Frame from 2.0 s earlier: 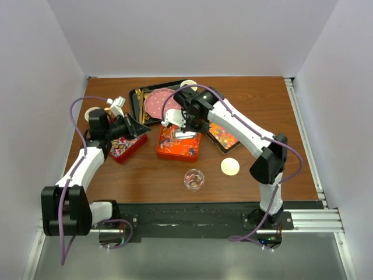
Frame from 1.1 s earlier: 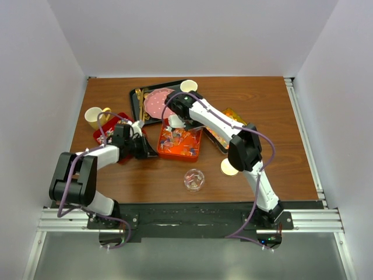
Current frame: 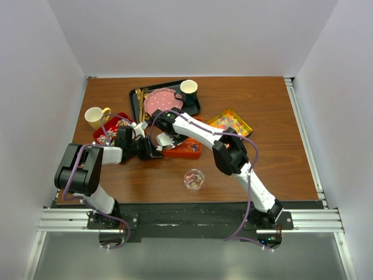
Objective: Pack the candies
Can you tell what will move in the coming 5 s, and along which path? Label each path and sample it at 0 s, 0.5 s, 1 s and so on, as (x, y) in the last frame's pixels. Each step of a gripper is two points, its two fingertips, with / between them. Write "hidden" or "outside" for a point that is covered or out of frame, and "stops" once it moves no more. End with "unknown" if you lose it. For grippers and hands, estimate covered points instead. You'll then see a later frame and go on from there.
red tin of swirl lollipops: (121, 138) (121, 138) (121, 138) (121, 138) (121, 138) (121, 138) (121, 138) (121, 138) (121, 138) (125, 141) (135, 148)
metal scoop: (177, 143) (177, 145) (176, 146) (179, 145) (192, 143) (200, 151) (201, 170) (198, 174) (196, 172) (202, 163) (217, 148)
robot's left gripper: (161, 155)/(162, 154) (161, 156)/(163, 156) (159, 157)/(162, 157) (158, 153)/(161, 152) (155, 148)/(159, 148) (150, 143)/(156, 144) (147, 139)/(153, 140) (134, 130)/(144, 134) (132, 139)/(142, 146) (139, 148)/(139, 149) (142, 164)/(143, 164)
robot's right gripper: (194, 132)/(193, 131) (192, 144)/(192, 143) (192, 148)/(191, 147) (195, 145)/(195, 144) (203, 139)/(203, 138) (227, 146)/(226, 144) (226, 153)/(225, 151) (223, 152)/(222, 150) (220, 150)/(219, 149) (228, 147)/(227, 146) (236, 142)/(236, 140)

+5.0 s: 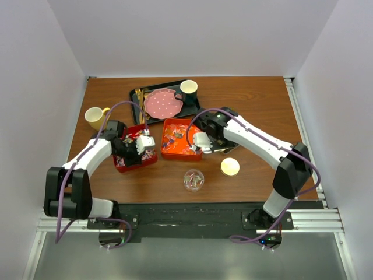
red tin of swirl lollipops: (134, 148) (148, 153) (169, 149) (171, 146) stops
orange tin of lollipops: (182, 139) (189, 138) (212, 136) stops
gold tin of colourful gummies: (228, 131) (231, 131) (249, 129) stops
metal scoop: (217, 149) (220, 134) (220, 134) (218, 136) (201, 140) (190, 140) (188, 136) stops
robot's left gripper: (142, 163)/(142, 163) (153, 171)/(153, 171) (174, 166)/(174, 166) (170, 139)/(173, 148) (173, 140)/(176, 144) (178, 136)/(180, 138) (178, 136)/(178, 136) (176, 137)/(176, 137) (176, 137)/(176, 137) (176, 137)/(176, 137) (172, 136)/(173, 136)
robot's right gripper: (236, 142)/(236, 141) (243, 132)/(243, 130) (243, 132)/(243, 130) (242, 135)/(241, 133) (224, 137)/(224, 135) (210, 135)/(210, 133) (207, 141)/(205, 133) (208, 136)/(208, 124) (201, 136)/(201, 127) (198, 136)/(198, 132) (198, 134)/(198, 132)

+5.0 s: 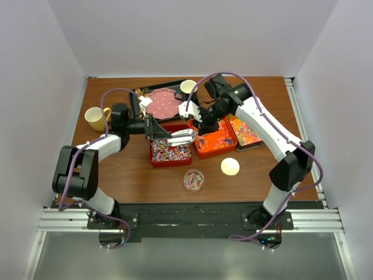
red tin of swirl lollipops: (171, 146) (171, 146) (171, 146) (171, 146) (171, 146) (170, 157) (166, 166) stops
metal scoop: (185, 136) (184, 129) (176, 134) (168, 142) (164, 152) (163, 159) (160, 164) (162, 161) (168, 153) (197, 159) (201, 175)
robot's left gripper: (170, 135)/(171, 135) (134, 147)/(140, 142) (141, 165)/(145, 152) (144, 162)/(147, 149) (149, 157)/(151, 145) (151, 153)/(152, 141) (149, 150)/(151, 138) (135, 141)/(136, 129) (125, 135)/(132, 127) (129, 127)/(142, 127) (119, 122)/(136, 123)
robot's right gripper: (199, 133)/(199, 132) (194, 124)/(194, 123) (190, 123)/(189, 122) (185, 127)/(184, 126) (177, 138)/(177, 137) (177, 150)/(176, 149) (170, 159)/(170, 158) (172, 160)/(171, 158) (183, 145)/(183, 144) (217, 150)/(216, 148) (226, 158)/(225, 157)

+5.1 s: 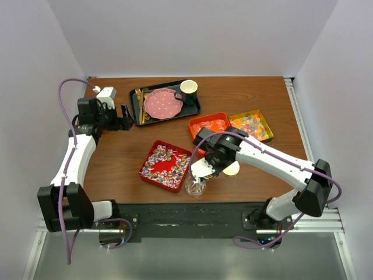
red tin of swirl lollipops: (166, 166) (166, 166) (166, 166) (166, 166) (165, 166) (164, 165) (163, 165) (146, 157) (136, 153) stops
metal scoop: (202, 177) (199, 182) (196, 185) (195, 186) (198, 171) (203, 144) (207, 118) (223, 105) (241, 97) (260, 96) (263, 97)
robot's left gripper: (116, 121)/(134, 121) (106, 120)/(125, 119) (105, 122)/(125, 120) (107, 123)/(126, 122) (118, 123)/(136, 123) (160, 147)/(160, 147) (153, 152)/(153, 152) (135, 128)/(135, 128) (206, 114)/(206, 114) (244, 120)/(244, 120) (244, 131)/(244, 131)
robot's right gripper: (226, 159)/(225, 158) (223, 159)/(222, 158) (218, 160)/(217, 159) (217, 159)/(216, 158) (226, 157)/(225, 155) (233, 133)/(234, 132) (227, 121)/(227, 119) (229, 111)/(230, 109) (262, 97)/(263, 96) (271, 101)/(272, 100) (272, 103)/(273, 102)

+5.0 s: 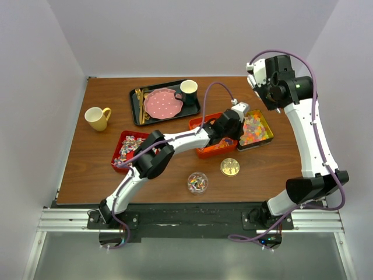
orange tin of lollipops: (213, 135) (212, 136) (210, 136) (210, 136) (198, 137) (184, 138) (175, 138) stops
gold tin of colourful gummies: (250, 129) (250, 129) (249, 130) (249, 130) (237, 132) (223, 136) (215, 138) stops
metal scoop: (263, 97) (262, 96) (261, 95) (263, 96) (261, 95) (259, 94) (249, 100) (230, 116) (216, 130) (213, 141) (207, 157)
robot's left gripper: (242, 132)/(242, 132) (217, 135)/(217, 135) (231, 131)/(231, 131) (239, 130)/(239, 130) (234, 134)/(234, 134) (210, 136)/(210, 136) (204, 134)/(210, 138) (195, 131)/(198, 134) (198, 129)/(200, 131) (199, 127)/(201, 128) (153, 112)/(161, 110)
robot's right gripper: (272, 103)/(273, 102) (270, 104)/(271, 103) (269, 103)/(271, 102) (271, 103)/(273, 102) (273, 100)/(274, 99) (271, 100)/(273, 99) (263, 122)/(264, 121) (243, 130)/(243, 128) (236, 132)/(236, 131) (229, 134)/(229, 132) (226, 149)/(226, 148)

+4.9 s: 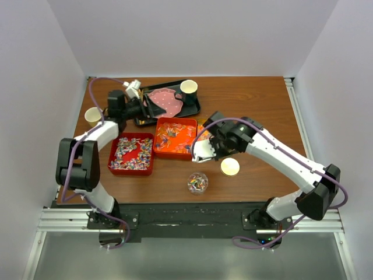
metal scoop: (207, 157) hidden hidden hidden (180, 148) (174, 140) (176, 135) (187, 131) stops
robot's left gripper: (159, 113)/(166, 111) (141, 114)/(150, 113) (133, 115)/(142, 113) (146, 123)/(153, 122) (172, 131)/(174, 132) (178, 130)/(180, 131) stops
robot's right gripper: (228, 147)/(227, 146) (221, 153)/(220, 152) (219, 158)/(218, 157) (224, 144)/(223, 142) (209, 141)/(208, 139) (203, 134)/(203, 133) (203, 131)/(203, 130) (211, 134)/(214, 121) (203, 139)/(204, 129) (201, 134)/(202, 127) (202, 132)/(202, 131)

